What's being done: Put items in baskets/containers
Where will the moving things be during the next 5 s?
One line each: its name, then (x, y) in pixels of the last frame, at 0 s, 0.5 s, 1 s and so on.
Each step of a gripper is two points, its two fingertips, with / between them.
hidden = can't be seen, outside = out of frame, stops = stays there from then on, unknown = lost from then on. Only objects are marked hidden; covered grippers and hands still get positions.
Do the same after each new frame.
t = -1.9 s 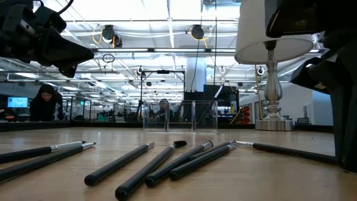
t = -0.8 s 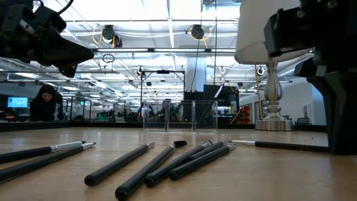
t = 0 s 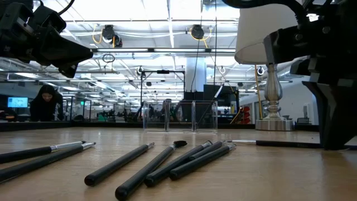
black fine-tipped makeup brush: (296, 145) (296, 145) (296, 145) (296, 145) (296, 145) (296, 145) (296, 145) (295, 145) (288, 140) (276, 122) (251, 87)
robot's left gripper: (93, 55)/(90, 51) (93, 55)/(90, 51) (93, 56)/(90, 53) (92, 57)/(90, 54) (92, 59)/(89, 56) stops
robot's right gripper: (331, 169)/(331, 169) (304, 107)/(304, 107) (298, 114)/(295, 119) (291, 140)/(286, 140) (329, 194)/(318, 185) outside/(323, 196) outside (298, 174)/(298, 174) (282, 156)/(282, 156) (287, 150)/(287, 150) (249, 97)/(249, 97)

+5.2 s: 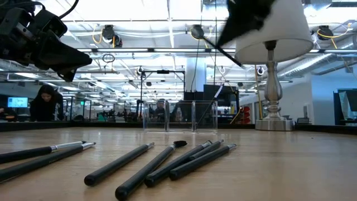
black fine-tipped makeup brush: (219, 49) (174, 16) (180, 50) (176, 78) (177, 92) (178, 99) (178, 107) (178, 113) stops
robot's left gripper: (92, 61)/(89, 57) (92, 61)/(89, 58) (93, 61)/(90, 58) (93, 61)/(91, 59) (95, 61)/(92, 59) (95, 61)/(92, 58) (95, 61)/(92, 58) (95, 62)/(92, 59) (97, 56)/(95, 54) (101, 45)/(101, 44) (100, 25)/(100, 23)
robot's right gripper: (212, 50)/(212, 50) (174, 19)/(174, 19) (178, 54)/(178, 54) (175, 81)/(175, 81) (178, 100)/(178, 100) (177, 102)/(177, 102) (175, 103)/(177, 103) (171, 48)/(172, 48) (203, 42)/(203, 42) (205, 80)/(205, 80) (183, 57)/(183, 57)

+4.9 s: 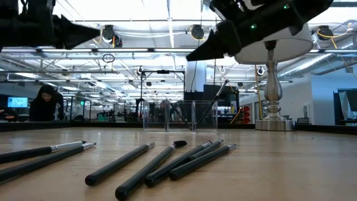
robot's left gripper: (101, 32)/(100, 31) (101, 48)/(99, 44) (105, 74)/(105, 71) (106, 72)/(106, 70) (108, 68)/(108, 66) (109, 64)/(109, 61) stops
robot's right gripper: (185, 60)/(185, 60) (198, 80)/(198, 80) (198, 68)/(198, 68) (198, 67)/(198, 67) (203, 60)/(203, 60) (156, 63)/(156, 63) (159, 91)/(158, 91) (183, 123)/(170, 117) (178, 119)/(165, 115) (176, 145)/(165, 140) (179, 147)/(168, 142)

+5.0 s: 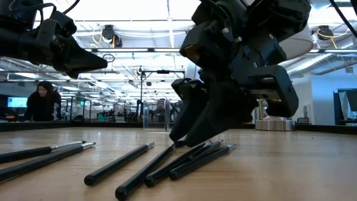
black spoolie brush: (150, 169) (127, 165) (85, 152) (88, 124) (128, 82) (168, 41) (175, 42) (173, 55) (172, 67) (169, 85) (165, 101)
black small-tipped makeup brush: (119, 164) (105, 161) (80, 156) (73, 154) stops
black makeup brush: (45, 161) (45, 160) (48, 157) stops
robot's right gripper: (179, 147)/(168, 142) (177, 150)/(172, 148) (165, 141)/(165, 141) (151, 128)/(151, 128) (159, 64)/(159, 64) (199, 25)/(199, 25) (195, 53)/(195, 53) (192, 63)/(192, 63) (191, 48)/(191, 48) (184, 64)/(184, 64) (180, 81)/(180, 81)

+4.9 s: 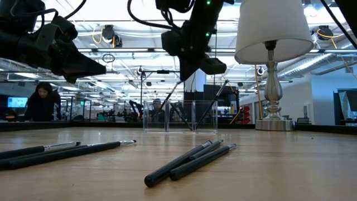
black fine-tipped makeup brush: (178, 113) (176, 113) (172, 114) (169, 114) stops
black spoolie brush: (166, 100) (159, 102) (154, 105) (153, 107) stops
clear three-compartment organizer: (180, 116) (177, 116) (173, 116) (170, 116) stops
robot's left gripper: (106, 70)/(106, 68) (106, 70)/(106, 68) (106, 70)/(106, 68) (106, 70)/(106, 68) (106, 72)/(106, 69) (106, 73)/(105, 70) (106, 73)/(105, 71) (105, 75)/(105, 73) (105, 79)/(104, 78) stops
robot's right gripper: (183, 82)/(183, 82) (169, 80)/(169, 80) (170, 89)/(170, 89) (173, 81)/(171, 77) (190, 33)/(189, 34) (199, 26)/(199, 27) (219, 29)/(219, 29) (218, 31)/(218, 31) (217, 35)/(217, 35) (215, 40)/(215, 40) (215, 38)/(215, 38)

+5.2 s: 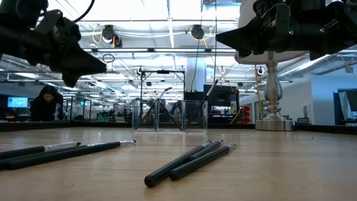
black small-tipped makeup brush: (71, 154) (71, 154) (71, 154) (71, 154) (71, 154) (71, 154) (71, 154) (71, 154) (71, 154) (69, 152) (64, 145)
black makeup brush with long silver ferrule: (37, 150) (37, 150) (37, 150) (37, 150) (37, 150) (37, 150) (37, 150) (37, 150) (37, 150) (30, 148) (4, 142)
robot's left gripper: (107, 69)/(106, 66) (124, 78)/(125, 74) (141, 87)/(145, 83) (124, 110)/(129, 109) (140, 120)/(148, 120) (123, 130)/(137, 132) (129, 131)/(143, 132) (123, 146)/(138, 149) (120, 148)/(134, 151) (124, 149)/(130, 151) (127, 150)/(127, 150)
robot's right gripper: (215, 39)/(215, 39) (215, 38)/(215, 38) (219, 37)/(219, 37) (232, 17)/(232, 17) (240, 17)/(240, 17) stops

